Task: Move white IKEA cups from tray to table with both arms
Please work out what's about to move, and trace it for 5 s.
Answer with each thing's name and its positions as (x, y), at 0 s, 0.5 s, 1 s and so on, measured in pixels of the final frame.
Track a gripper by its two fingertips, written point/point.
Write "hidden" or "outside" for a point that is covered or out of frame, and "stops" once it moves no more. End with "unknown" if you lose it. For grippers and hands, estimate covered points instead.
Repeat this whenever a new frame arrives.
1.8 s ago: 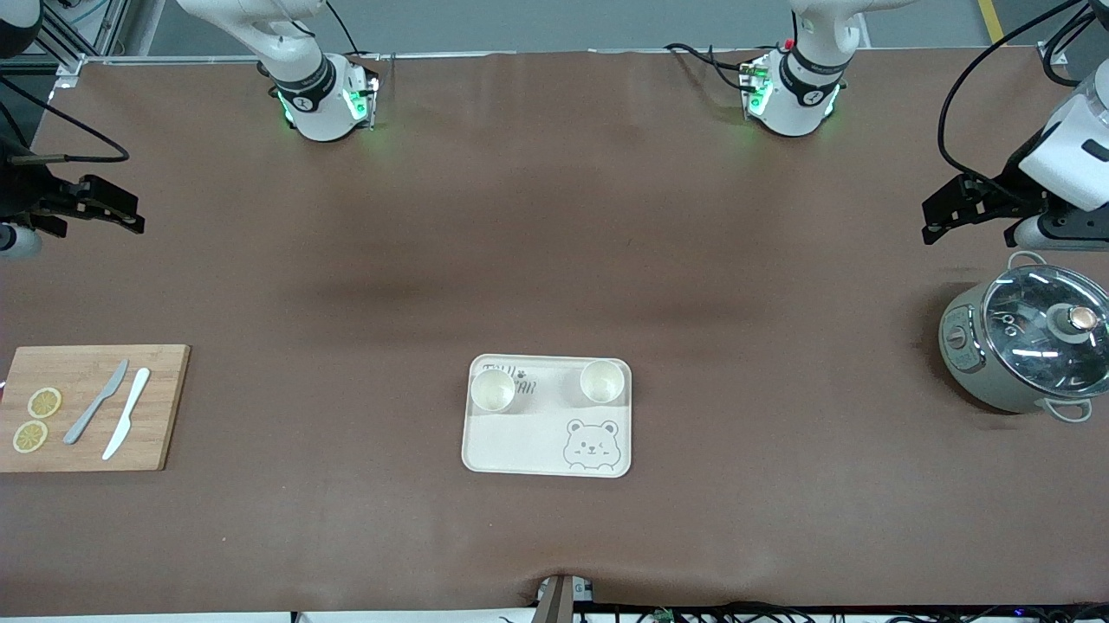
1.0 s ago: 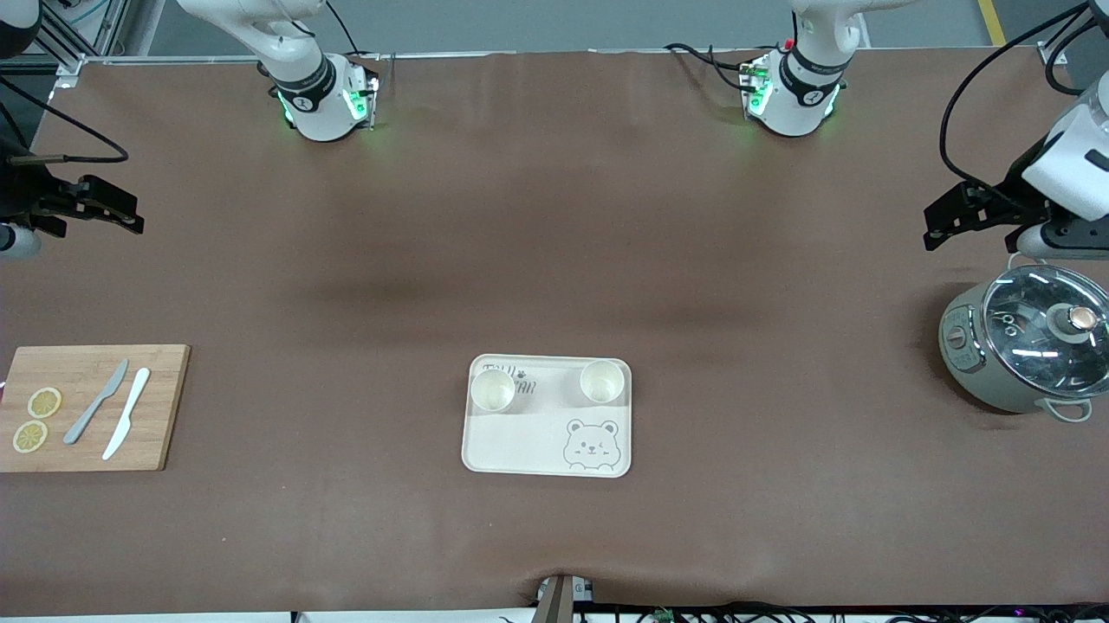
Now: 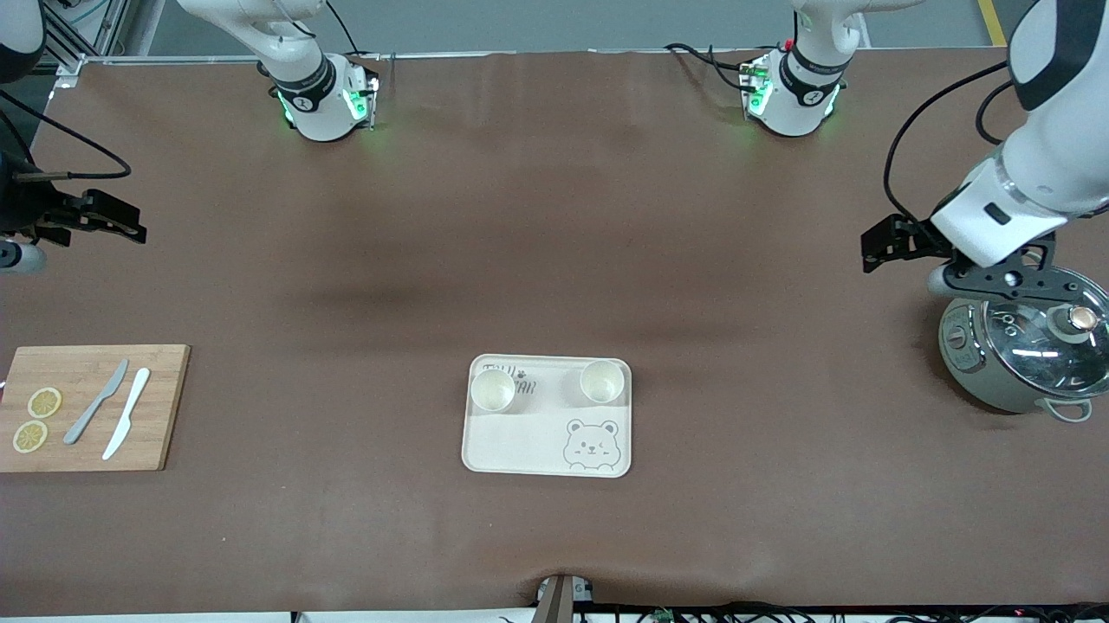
white cup: (601, 381) (601, 381) (601, 381) (601, 381) (601, 381) (601, 381) (601, 381) (600, 375) (626, 380) (693, 384) (823, 373)
robot's left gripper: (867, 267)/(938, 275) (816, 296)/(883, 309) (756, 333)/(817, 349) (657, 360)/(711, 372) (615, 367)/(659, 372) (609, 374)/(641, 377) (609, 377)/(624, 378) (612, 377)/(614, 377) (621, 384)/(623, 384) (710, 390)/(712, 390) (860, 374)/(863, 374)
robot's right gripper: (71, 239)/(141, 236) (70, 254)/(141, 251) (85, 279)/(154, 275) (108, 308)/(173, 304) (145, 333)/(207, 328) (248, 345)/(298, 350) (334, 360)/(379, 377) (408, 361)/(444, 388) (443, 364)/(475, 389) (467, 372)/(487, 388) (483, 385)/(484, 385)

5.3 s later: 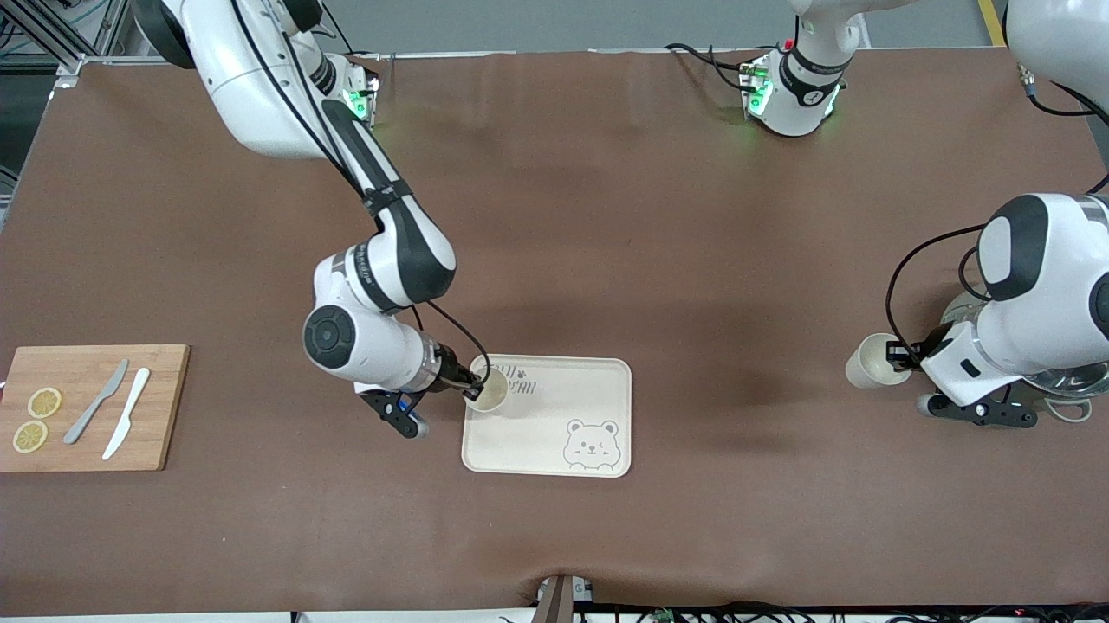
white cup: (487, 386) (400, 376) (306, 358) (248, 344) stops
white cup: (875, 362) (845, 358) (822, 349) stops
robot's left gripper: (898, 366)/(900, 366) (863, 364)/(865, 364) (838, 352)/(840, 353) (827, 351)/(833, 351) (818, 354)/(849, 357) (857, 354)/(912, 359) (907, 311)/(972, 315) (931, 309)/(1004, 315) (952, 289)/(1026, 291) (961, 279)/(1036, 281) (959, 235)/(1041, 237)
robot's right gripper: (473, 379)/(474, 380) (379, 369)/(381, 370) (272, 353)/(273, 354) (228, 345)/(229, 345) (232, 340)/(233, 340) (221, 339)/(232, 338) (171, 337)/(216, 331) (90, 338)/(152, 325) (91, 274)/(165, 268) (53, 224)/(131, 218) (65, 230)/(141, 219)

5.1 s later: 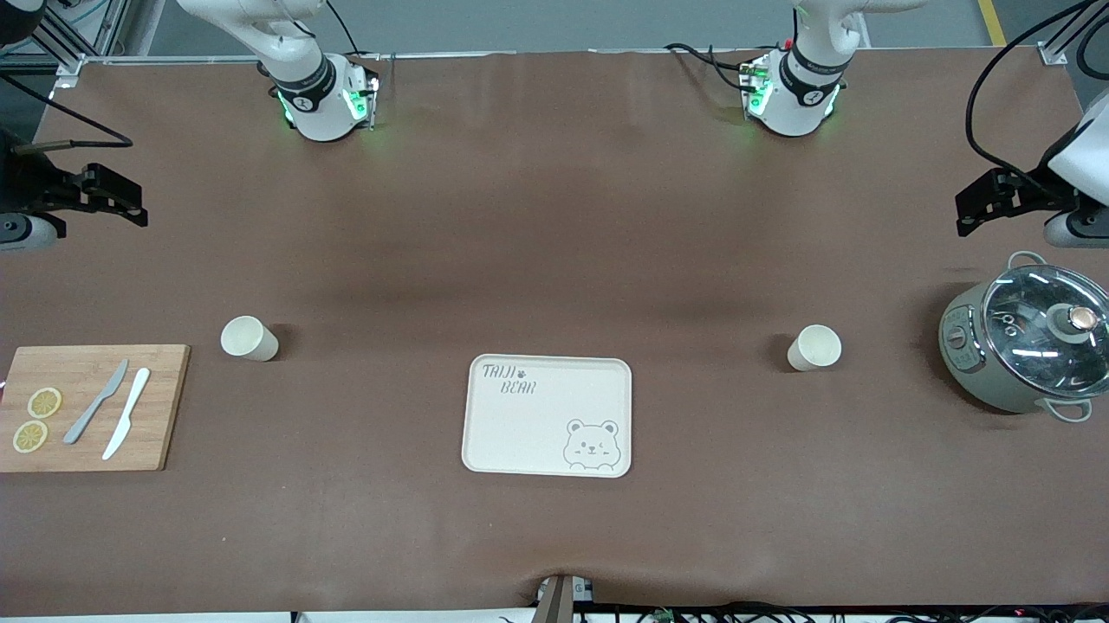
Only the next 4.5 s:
robot's left gripper: (963, 231)/(1044, 233) (968, 228)/(1050, 229) (975, 225)/(1059, 225) (972, 218)/(1056, 219) (943, 209)/(1021, 214) (940, 208)/(1017, 214) (939, 208)/(1014, 214) (947, 209)/(1022, 214) stops
robot's right gripper: (68, 230)/(143, 219) (48, 225)/(126, 216) (54, 223)/(129, 215) (45, 212)/(123, 204) (40, 212)/(116, 206) (40, 213)/(116, 207) (35, 213)/(111, 208) stops

